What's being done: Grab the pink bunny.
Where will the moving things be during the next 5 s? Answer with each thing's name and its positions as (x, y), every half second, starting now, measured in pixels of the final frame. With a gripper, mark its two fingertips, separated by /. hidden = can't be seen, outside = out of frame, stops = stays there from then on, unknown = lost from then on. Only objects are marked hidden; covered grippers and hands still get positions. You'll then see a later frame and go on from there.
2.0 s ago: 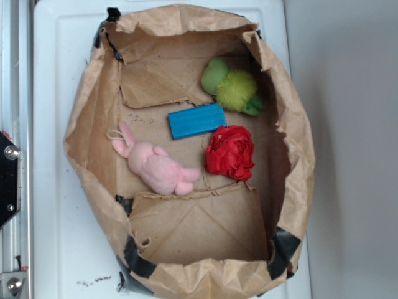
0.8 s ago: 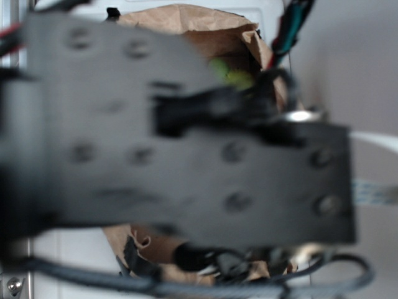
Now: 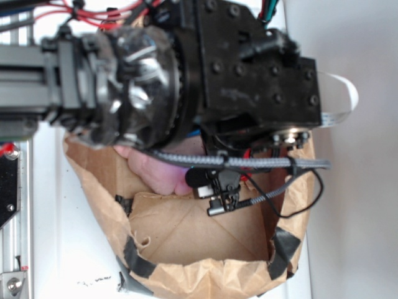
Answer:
black robot gripper: (218, 112)/(218, 167) (191, 116)/(192, 167) (175, 117)/(177, 168) (153, 121)/(152, 173) (136, 125)/(133, 178) (143, 135)/(140, 185) (155, 142)/(149, 190) (149, 142)/(144, 186) (148, 130)/(142, 176) (170, 115)/(164, 165) (165, 127)/(159, 176)

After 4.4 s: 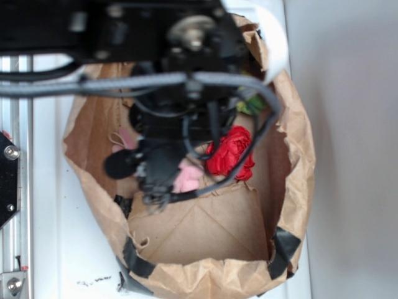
pink plush bunny: (160, 166) hidden hidden (154, 165) (152, 168) hidden hidden hidden (188, 176) (186, 174) (185, 173)
black robot gripper: (171, 112)/(165, 163) (166, 124)/(160, 174) (162, 137)/(155, 185) (154, 148)/(147, 194) (147, 154)/(141, 197) (158, 158)/(153, 199) (173, 160)/(168, 200) (189, 161)/(183, 201) (197, 162)/(188, 202) (199, 155)/(193, 198) (219, 125)/(219, 178)

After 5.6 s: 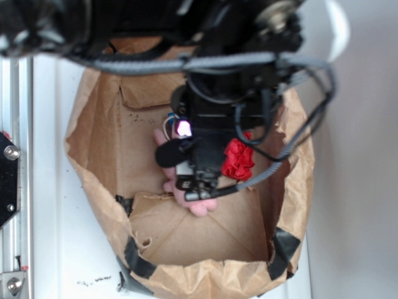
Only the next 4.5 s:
pink plush bunny: (185, 173) (185, 173) (185, 173) hidden hidden hidden (211, 194) (231, 176) (218, 152) (199, 131)
red fabric flower: (230, 152) (230, 152) hidden hidden (238, 145) hidden hidden hidden (238, 145) (238, 145)
black robot gripper: (200, 112)/(200, 165) (187, 133)/(185, 188) (189, 154)/(184, 206) (188, 161)/(185, 202) (187, 167)/(185, 198) (196, 172)/(195, 199) (213, 178)/(210, 202) (227, 159)/(226, 188) (204, 131)/(199, 162) (184, 113)/(183, 144)

